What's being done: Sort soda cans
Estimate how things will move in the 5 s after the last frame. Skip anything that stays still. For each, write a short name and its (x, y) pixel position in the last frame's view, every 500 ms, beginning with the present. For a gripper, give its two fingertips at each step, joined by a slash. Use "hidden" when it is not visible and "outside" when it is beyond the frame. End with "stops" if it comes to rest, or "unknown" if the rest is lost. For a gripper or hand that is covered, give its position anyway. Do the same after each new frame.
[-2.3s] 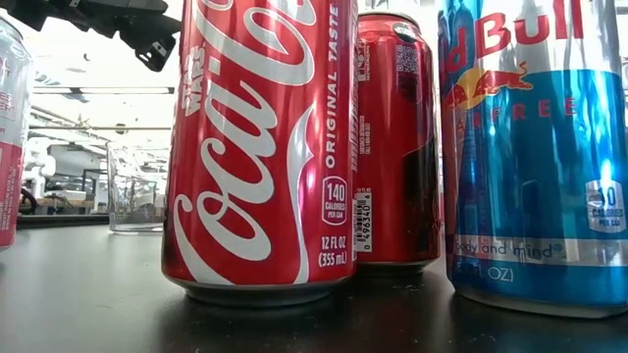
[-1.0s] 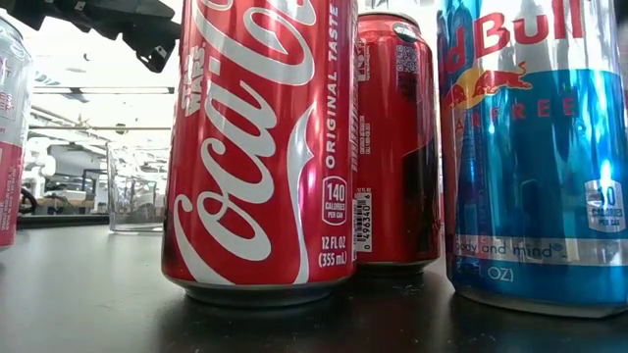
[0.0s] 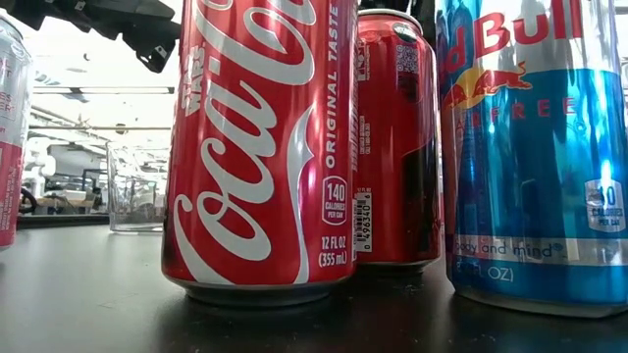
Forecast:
right gripper: (319, 83)/(368, 78) (292, 89)/(341, 84) (268, 94)/(317, 89) (260, 98)/(309, 93) (255, 103)/(304, 98) (255, 103)/(304, 98) (255, 103)/(304, 98) (255, 103)/(304, 98) (255, 103)/(304, 98) (257, 98)/(307, 93) (260, 90)/(312, 85)

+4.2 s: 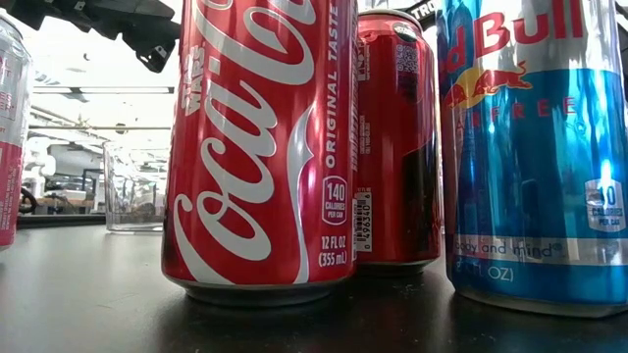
right gripper: (255, 103)/(304, 98) (258, 95)/(309, 90) (262, 87)/(314, 82) (265, 78)/(319, 74) (275, 49)/(329, 44) outside outside outside outside outside outside

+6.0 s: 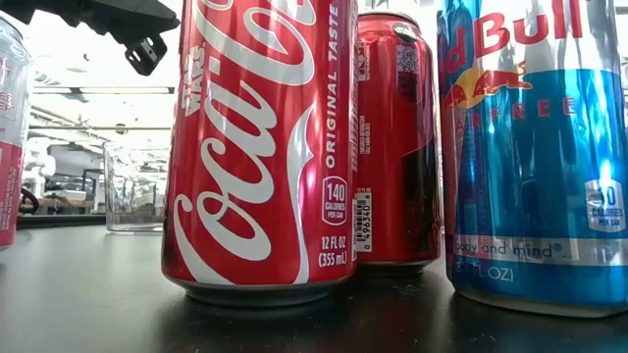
left gripper: (180, 23)/(176, 15) (186, 27)/(182, 20) (200, 44)/(196, 36) (208, 56)/(205, 48) stops

